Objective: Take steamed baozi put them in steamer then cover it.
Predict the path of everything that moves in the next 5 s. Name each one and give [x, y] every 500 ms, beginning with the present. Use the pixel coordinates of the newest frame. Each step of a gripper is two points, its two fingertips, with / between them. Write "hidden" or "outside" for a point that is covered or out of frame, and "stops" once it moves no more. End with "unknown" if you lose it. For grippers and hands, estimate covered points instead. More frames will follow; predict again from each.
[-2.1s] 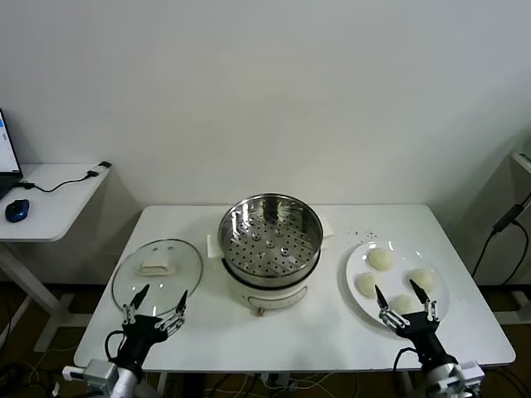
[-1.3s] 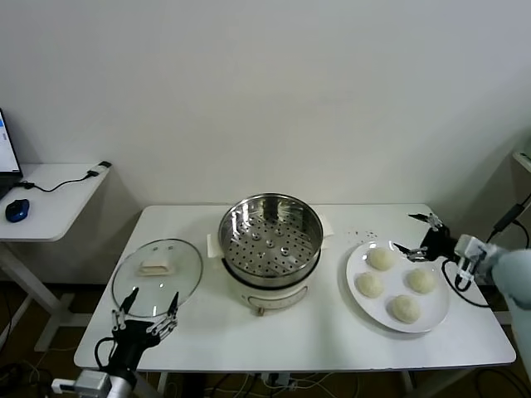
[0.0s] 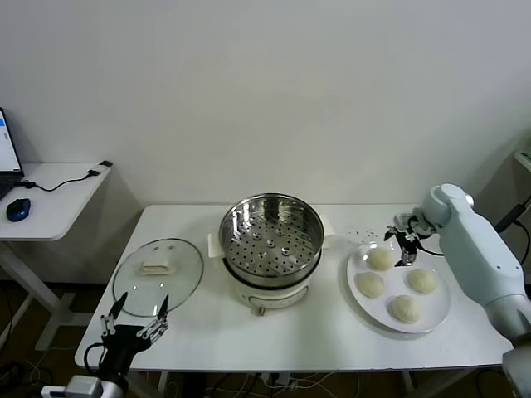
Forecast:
white baozi: [381, 259] [381, 259] [381, 259] [380, 256] [365, 214] [300, 168] [279, 187] [276, 206] [273, 210] [269, 214] [271, 216]
robot's right gripper: [384, 243]/[393, 269] [378, 246]/[387, 272] [379, 248]/[387, 272] [381, 247]/[386, 264] [350, 193]/[356, 210] [288, 165]/[300, 181] [271, 186]/[289, 196] [268, 205]/[286, 212] [263, 211]/[280, 218] [255, 206]/[281, 217] [262, 188]/[289, 202]

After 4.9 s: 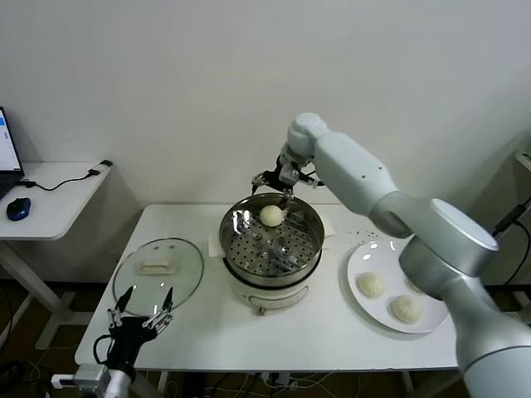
white baozi: [370, 284] [370, 284] [370, 284] [370, 284] [370, 284] [370, 284] [370, 284] [371, 283] [370, 248] [317, 193] [264, 214]
robot's left gripper: [133, 287]/[171, 288] [140, 286]/[177, 288] [146, 285]/[183, 288] [148, 288]/[185, 292] [146, 289]/[183, 292] [147, 289]/[183, 293] [147, 290]/[183, 293] [147, 289]/[183, 292] [143, 283]/[179, 286] [138, 281]/[175, 283] [136, 277]/[173, 278]
robot's right gripper: [256, 190]/[283, 203] [301, 192]/[329, 209] [353, 207]/[371, 236] [372, 242]/[378, 271] [372, 263]/[377, 291] [372, 270]/[376, 298] [370, 273]/[374, 300] [372, 273]/[375, 294] [366, 231]/[369, 253] [308, 185]/[312, 207] [261, 210]/[266, 231]

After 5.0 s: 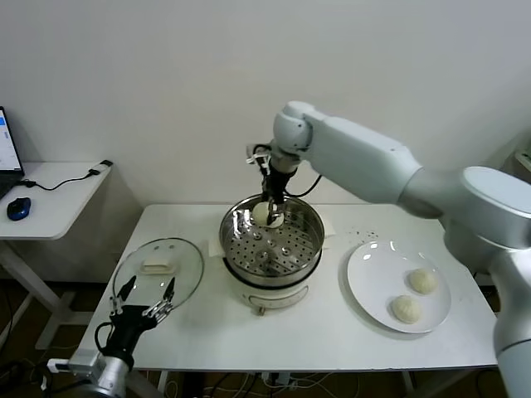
white baozi: [264, 214] [248, 240] [246, 245] stops
white baozi: [406, 308] [406, 308] [406, 308] [406, 308] [406, 308] [406, 308] [406, 308] [405, 308] [404, 308] [406, 306] [387, 254]
robot's left gripper: [136, 277]/[173, 278] [138, 272]/[175, 273] [138, 272]/[175, 273] [138, 275]/[175, 276] [142, 282]/[179, 283] [145, 290]/[181, 292] [143, 292]/[179, 294] [143, 292]/[179, 294] [143, 291]/[179, 293] [144, 290]/[180, 292] [143, 287]/[179, 289]
robot's right gripper: [261, 210]/[266, 231] [246, 232]/[251, 253] [246, 226]/[252, 252] [306, 200]/[315, 228] [377, 241]/[388, 271] [399, 277]/[409, 307] [402, 291]/[413, 320] [401, 293]/[410, 322] [399, 294]/[408, 323] [402, 296]/[409, 317] [390, 249]/[395, 269]

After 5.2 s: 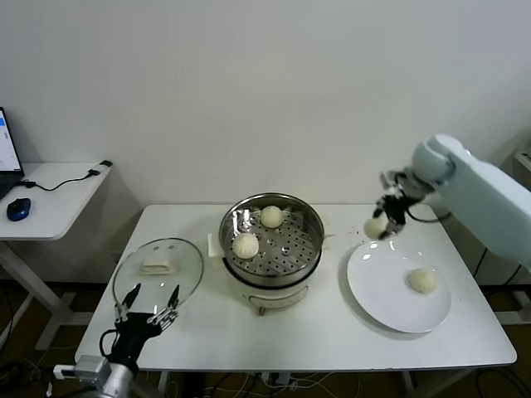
white baozi: [377, 228] [304, 195] [282, 224] [275, 252] [271, 263] stops
robot's left gripper: [141, 284]/[177, 286] [134, 279]/[171, 279] [135, 276]/[172, 276] [134, 276]/[170, 275] [133, 277]/[170, 276] [138, 277]/[174, 276] [141, 279]/[178, 279] [138, 282]/[175, 283] stops
robot's right gripper: [367, 213]/[372, 232] [294, 193]/[309, 209] [271, 227]/[293, 232] [263, 257]/[286, 257] [256, 266]/[288, 266] [296, 218]/[326, 234] [379, 210]/[391, 238] [410, 248]/[420, 275] [414, 259]/[424, 286] [415, 267]/[424, 293] [418, 270]/[428, 297]

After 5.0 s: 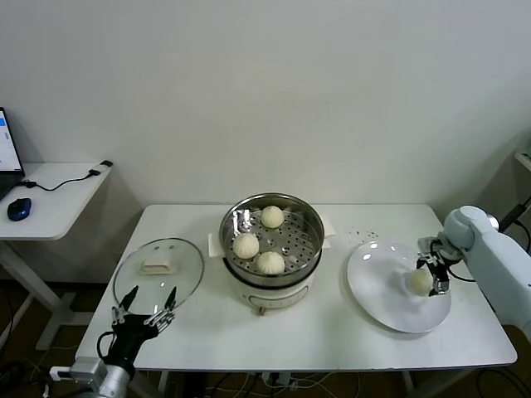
white baozi: [421, 280] [419, 277] [387, 226] [317, 200] [291, 221] [293, 232] stops
robot's left gripper: [138, 286]/[175, 287] [139, 285]/[175, 286] [134, 280]/[170, 281] [128, 272]/[165, 272] [122, 270]/[159, 270] [123, 270]/[160, 270] [128, 271]/[164, 270] [124, 268]/[161, 265] [115, 264]/[153, 261] [99, 256]/[137, 263] [127, 252]/[147, 269]
robot's right gripper: [418, 270]/[428, 297] [419, 268]/[425, 286] [381, 218]/[387, 237] [315, 195]/[322, 213] [291, 216]/[298, 232] [292, 226]/[299, 243] [302, 211]/[311, 237] [317, 185]/[314, 215] [356, 166]/[332, 187] [405, 217]/[374, 219] [423, 248]/[391, 244]

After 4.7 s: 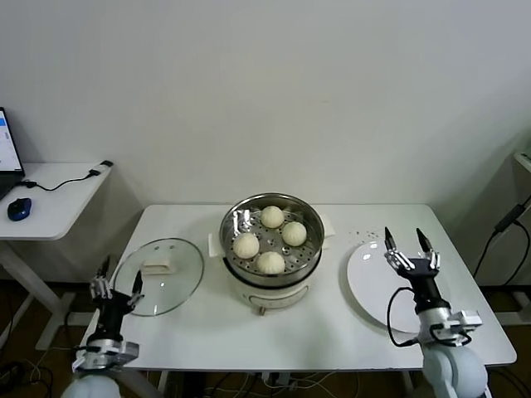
glass lid with white handle: [158, 277] [158, 277] [158, 277] [158, 277] [158, 277] [158, 277] [157, 277] [153, 278] [142, 279] [133, 271] [156, 255]
robot's left gripper: [108, 256]/[139, 270] [132, 249]/[148, 268] [141, 252]/[151, 271] [144, 250]/[153, 270] [146, 245]/[154, 264] [141, 237]/[151, 256] [143, 238]/[151, 253] [143, 248]/[145, 252] [131, 250]/[132, 252] [109, 241]/[110, 243] [144, 217]/[146, 219]
robot's right gripper: [414, 234]/[383, 232] [424, 253]/[393, 248] [426, 256]/[395, 250] [424, 257]/[394, 251] [425, 260]/[394, 253] [423, 263]/[393, 256] [421, 265]/[391, 258] [419, 266]/[389, 259] [417, 264]/[387, 258] [423, 268]/[392, 262] [432, 274]/[399, 267]

